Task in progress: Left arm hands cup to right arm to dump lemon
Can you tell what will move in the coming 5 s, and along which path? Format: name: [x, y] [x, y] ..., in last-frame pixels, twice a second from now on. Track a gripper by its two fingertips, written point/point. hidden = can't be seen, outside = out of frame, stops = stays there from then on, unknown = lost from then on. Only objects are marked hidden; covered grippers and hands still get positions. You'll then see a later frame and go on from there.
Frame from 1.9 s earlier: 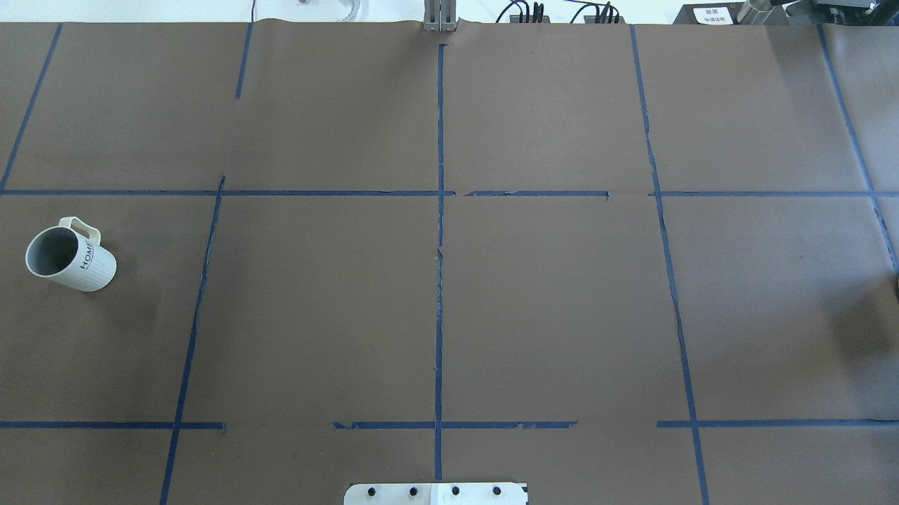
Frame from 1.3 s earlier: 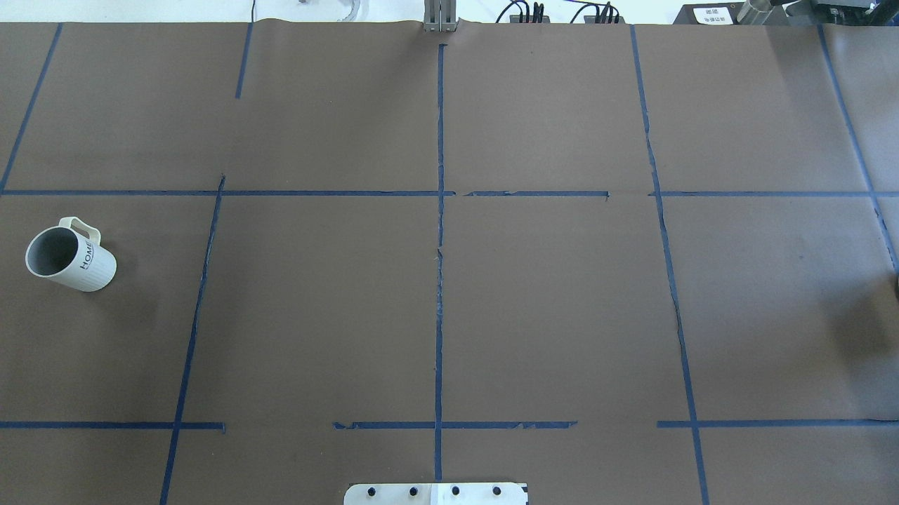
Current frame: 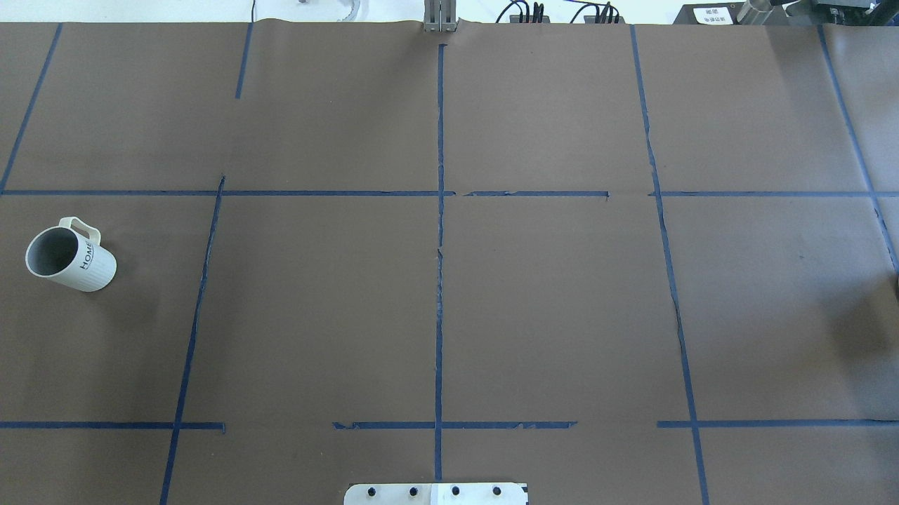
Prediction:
white mug: [72, 257] [72, 257] [72, 257] [70, 262] [88, 258] [161, 230] [240, 207] [330, 200] [391, 187] [428, 171] [459, 167]
robot's left gripper: outside outside outside/[21, 247] outside/[46, 266] [35, 259]/[49, 259] [109, 224]/[112, 223] [224, 210]/[226, 210] [309, 210]/[312, 209] [378, 195]/[380, 193] [409, 183]/[411, 181] [439, 173]/[441, 171]
robot's right gripper: outside outside outside outside outside outside outside [814, 221]/[858, 196] [706, 185]/[752, 156] [592, 194]/[642, 160] [497, 237]/[551, 202]

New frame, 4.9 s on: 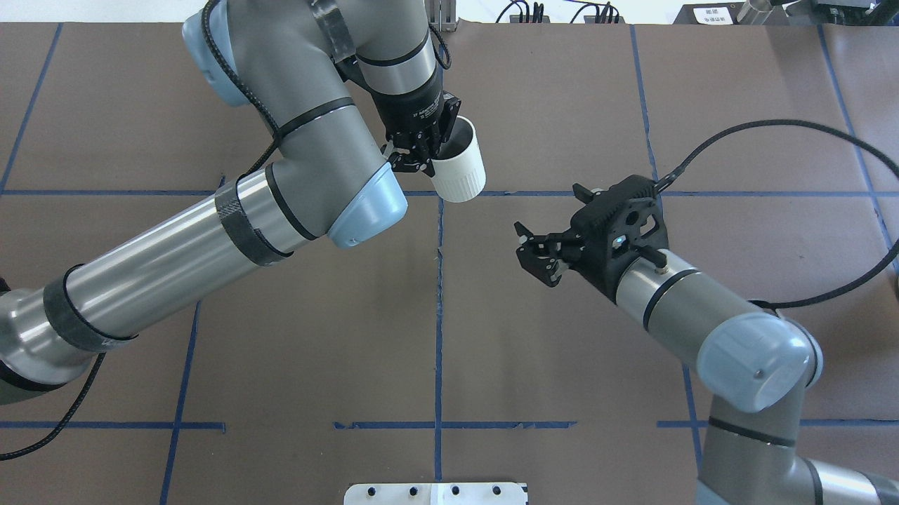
white mug: [455, 160] [468, 186] [481, 211] [489, 220] [496, 222] [498, 224] [501, 224] [506, 224] [512, 224] [544, 222] [690, 219]
yellow lemon: hidden hidden hidden hidden [492, 226] [494, 228] [499, 229] [504, 231] [512, 233] [545, 233] [690, 232]
robot's left gripper: [430, 173]/[433, 171] [453, 188]/[455, 186] [453, 229]/[456, 227] [463, 237]/[465, 235] [469, 236]/[472, 234] [471, 240]/[473, 238] [476, 241]/[478, 239] [481, 245]/[484, 243] [480, 252]/[489, 244] [444, 251]/[491, 208] [408, 245]/[459, 197]
robot's right gripper: [517, 225]/[570, 190] [474, 251]/[529, 216] [474, 244]/[529, 210] [471, 249]/[526, 214] [467, 255]/[522, 220] [470, 251]/[525, 216] [472, 249]/[527, 214] [472, 248]/[527, 214] [476, 243]/[525, 212] [511, 243]/[559, 214] [671, 238]/[723, 211]

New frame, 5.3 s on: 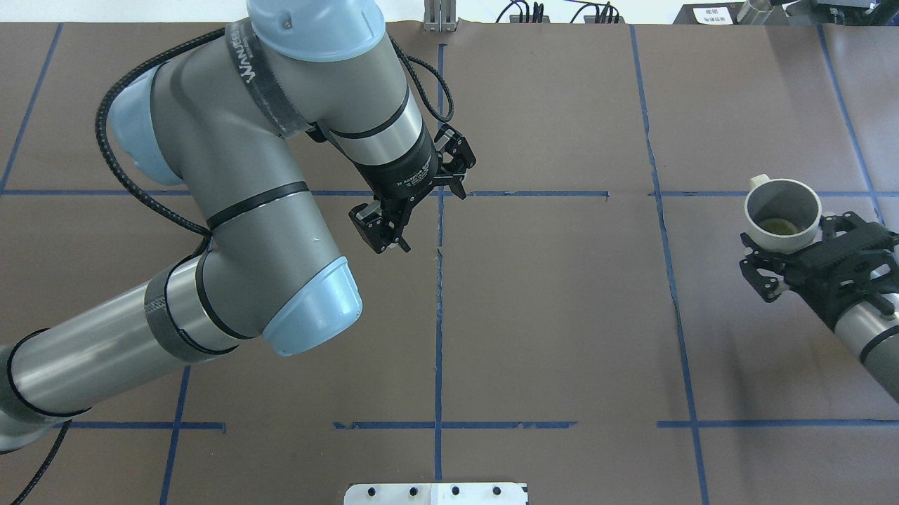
robot's right gripper: [749, 233]/[805, 206] [828, 228]/[891, 211] [877, 243]/outside outside outside outside outside outside outside outside outside

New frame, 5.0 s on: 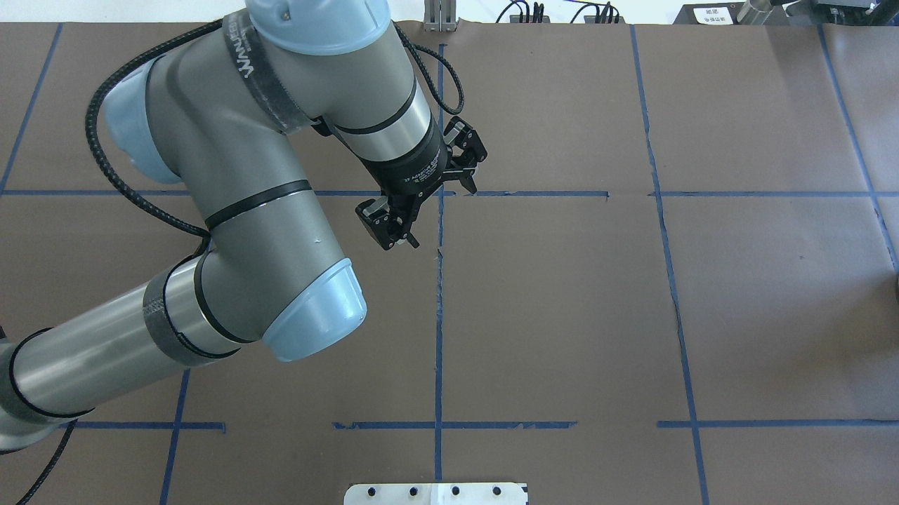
white mug: hidden hidden [853, 118] [737, 114] [622, 110] [542, 127] [486, 160] [473, 168] [464, 168] stops
robot's left gripper: [415, 240]/[467, 190] [414, 239]/[466, 190] [416, 233]/[468, 183] [411, 200]/[466, 152] [388, 162]/[449, 125] [368, 142]/[432, 116] [377, 134]/[442, 112] [391, 145]/[457, 123] [397, 160]/[457, 140] [408, 180]/[461, 165] [421, 184]/[444, 178]
robot's right gripper: outside outside [870, 82]/[838, 132] [732, 88]/[741, 119] [581, 112]/[620, 121] [490, 143]/[541, 139] [452, 180]/[505, 171] [445, 188]/[497, 175] [435, 186]/[488, 173] stops

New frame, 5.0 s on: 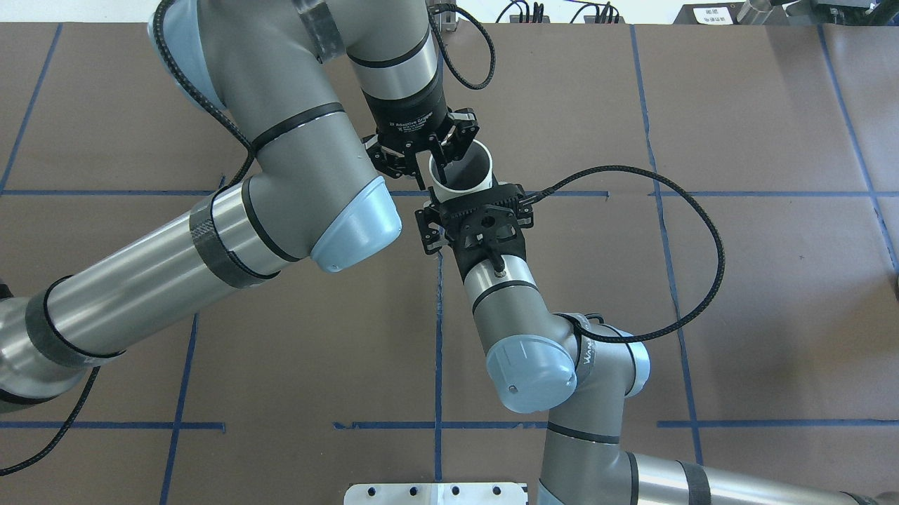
white mug: [461, 171] [463, 174] [469, 181] [448, 144] [343, 128] [177, 176] [92, 222] [70, 245] [67, 258] stops
robot's left gripper: [421, 184]/[444, 178] [432, 182]/[435, 181] [435, 179]/[438, 178] [418, 139]/[421, 138] [303, 126]/[306, 125] [131, 173]/[134, 173] [44, 224]/[47, 224] [30, 245]/[32, 245] [20, 253]/[37, 252] outside/[34, 225] outside
robot's right gripper: [432, 188]/[485, 174] [426, 192]/[486, 175] [431, 219]/[487, 201] [437, 225]/[492, 207] [464, 208]/[518, 190] [553, 172]/[606, 156] [673, 124]/[727, 112] [795, 128]/[850, 115] [836, 151]/[896, 141] [885, 170]/outside outside

